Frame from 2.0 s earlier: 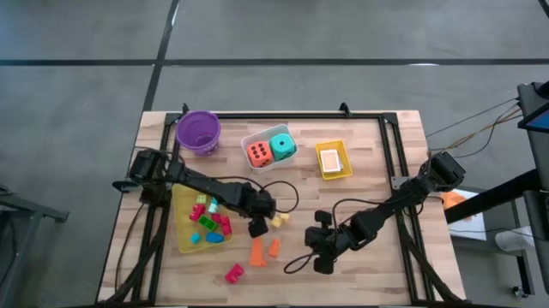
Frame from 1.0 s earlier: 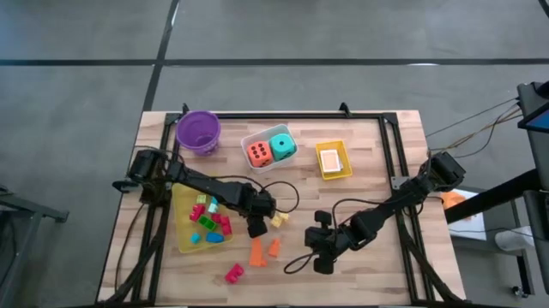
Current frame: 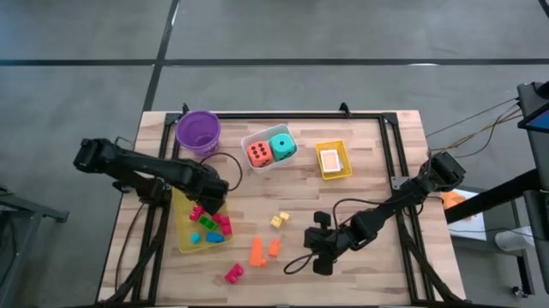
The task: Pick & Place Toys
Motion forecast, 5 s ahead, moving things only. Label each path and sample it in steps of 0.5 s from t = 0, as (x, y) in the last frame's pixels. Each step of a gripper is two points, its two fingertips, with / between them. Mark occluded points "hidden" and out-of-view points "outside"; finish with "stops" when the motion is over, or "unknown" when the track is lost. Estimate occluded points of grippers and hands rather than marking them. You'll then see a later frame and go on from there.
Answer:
robot's left gripper: (198, 193)/(204, 197) (190, 201)/(196, 204) (197, 197)/(203, 199) (198, 198)/(204, 200) (199, 200)/(206, 202) (207, 196)/(216, 199) (198, 194)/(213, 201) (228, 211)/(233, 224) (232, 252)/(235, 261) (237, 266)/(239, 272) (233, 267)/(236, 274)

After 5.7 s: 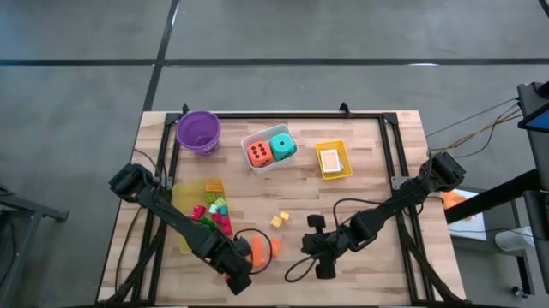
robot's left gripper: (229, 267)/(238, 281) (227, 265)/(237, 277) (227, 267)/(237, 280) (230, 262)/(239, 276) (228, 262)/(237, 276) (229, 267)/(233, 274) (239, 279)/(242, 284) (238, 276)/(238, 277) (229, 280)/(237, 289) (223, 279)/(233, 287) (230, 278)/(239, 285)

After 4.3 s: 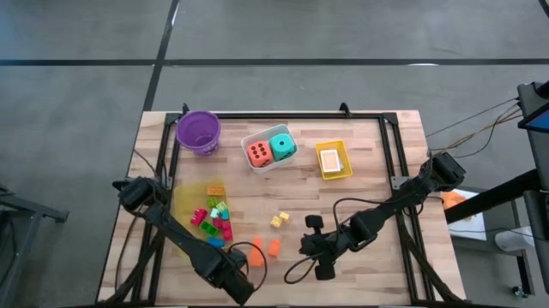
pink arch block: hidden hidden (238, 277) (238, 277) (238, 277) hidden hidden hidden (232, 282) (228, 279) (223, 273)
robot's left gripper: (225, 281)/(236, 290) (229, 278)/(238, 285) (232, 275)/(241, 282) (233, 275)/(242, 282) (234, 276)/(244, 286) (239, 275)/(247, 281) (238, 276)/(246, 282) (235, 279)/(243, 285) (238, 281)/(238, 281) (238, 280)/(238, 280) (223, 251)/(223, 251)

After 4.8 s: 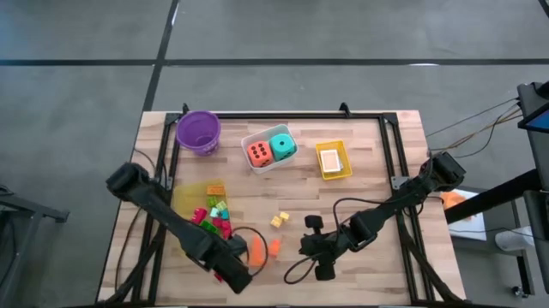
pink arch block: (223, 273) hidden (200, 204) (200, 202) (202, 206) (207, 208) (206, 209) (207, 208) (208, 204) stops
robot's left gripper: (234, 271)/(234, 271) (209, 221)/(210, 221) (206, 201)/(206, 201) (204, 200)/(204, 200) (206, 200)/(208, 201) (215, 202)/(218, 203) (213, 202)/(216, 203) (215, 202)/(221, 205) (209, 200)/(223, 206) (198, 198)/(213, 204) (202, 189)/(217, 196)

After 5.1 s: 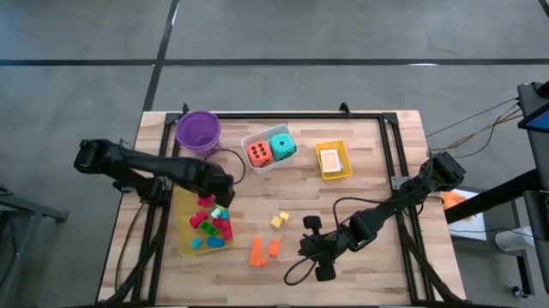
robot's left gripper: (206, 190)/(220, 197) (214, 192)/(228, 198) (213, 197)/(227, 203) (216, 200)/(229, 207) (231, 222)/(240, 235) (245, 216)/(252, 232) (255, 239)/(264, 255) (250, 238)/(264, 247) (250, 242)/(264, 251) (251, 247)/(259, 253) (253, 247)/(259, 252)
robot's right gripper: (299, 254)/(299, 254) (299, 254)/(299, 254) (299, 255)/(299, 254) (300, 256)/(300, 255) (301, 257)/(300, 256) (301, 238)/(301, 237) (301, 234)/(301, 234) (302, 238)/(302, 237) stops

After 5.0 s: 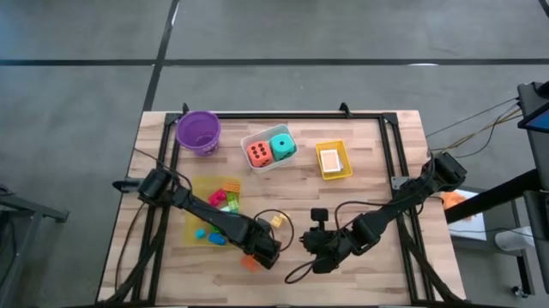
large orange block: (252, 258) (249, 252) (229, 233) (203, 218) (199, 219) (200, 220) stops
robot's left gripper: (253, 247)/(259, 252) (251, 240)/(257, 246) (227, 216)/(233, 222) (208, 207)/(215, 211) (198, 211)/(205, 214) (200, 212)/(206, 215) (200, 213)/(208, 216) (196, 217)/(208, 221) (204, 204)/(215, 210) (220, 199)/(229, 208) (227, 199)/(236, 209)
robot's right gripper: (300, 240)/(300, 239) (300, 240)/(300, 239) (301, 241)/(301, 241) (300, 241)/(300, 240) (300, 242)/(300, 241) (300, 242)/(300, 241) (300, 242)/(300, 241) (296, 248)/(296, 240) (287, 261)/(287, 245) (272, 263)/(274, 247) (272, 253)/(274, 244)

